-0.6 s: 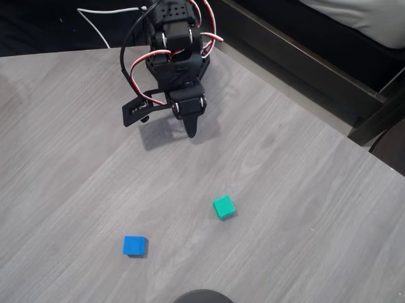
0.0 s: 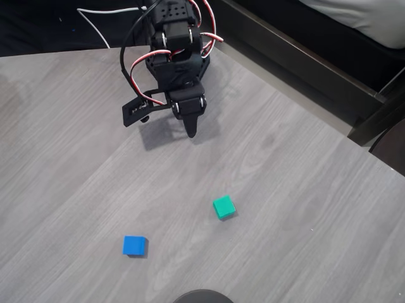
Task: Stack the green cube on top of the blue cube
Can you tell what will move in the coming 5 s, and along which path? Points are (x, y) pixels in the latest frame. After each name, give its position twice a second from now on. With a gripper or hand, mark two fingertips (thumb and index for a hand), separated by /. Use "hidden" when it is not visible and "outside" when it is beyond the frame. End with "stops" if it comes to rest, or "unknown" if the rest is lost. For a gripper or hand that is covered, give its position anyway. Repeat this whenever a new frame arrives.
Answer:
green cube: (224, 207) (224, 207) (224, 207) (224, 207) (224, 207) hidden hidden hidden (83, 173) hidden (182, 205)
human hand: outside outside outside outside outside outside outside outside outside (98, 173)/(119, 181) (80, 128)/(119, 147)
gripper: (190, 135)/(190, 135) (190, 135)/(190, 135) (190, 135)/(190, 135) (190, 135)/(190, 135) (196, 141)/(196, 141) (214, 195)/(219, 216) (218, 190)/(229, 227) (215, 192)/(215, 193) (152, 207)/(143, 244) (159, 201)/(152, 245) (166, 196)/(166, 224)

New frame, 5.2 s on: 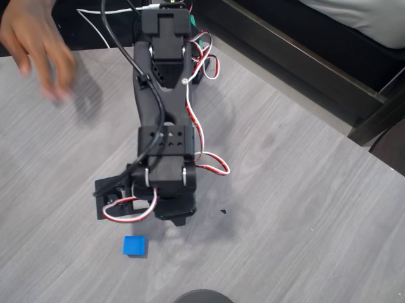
human hand: (25, 74)/(53, 99) (35, 68)/(46, 73) (33, 62)/(44, 74) (31, 63)/(42, 75) (29, 64)/(41, 77) (26, 64)/(40, 77) (25, 63)/(40, 77) (25, 63)/(38, 74) (25, 64)/(37, 72) outside outside
gripper: (177, 192)/(180, 218) (187, 192)/(191, 217) (183, 197)/(185, 208) (140, 227)/(138, 239) (134, 234)/(131, 247) (136, 236)/(132, 260) (133, 224)/(127, 255) (193, 135)/(193, 135) (199, 138)/(199, 138) (196, 134)/(196, 134) (196, 133)/(196, 133)

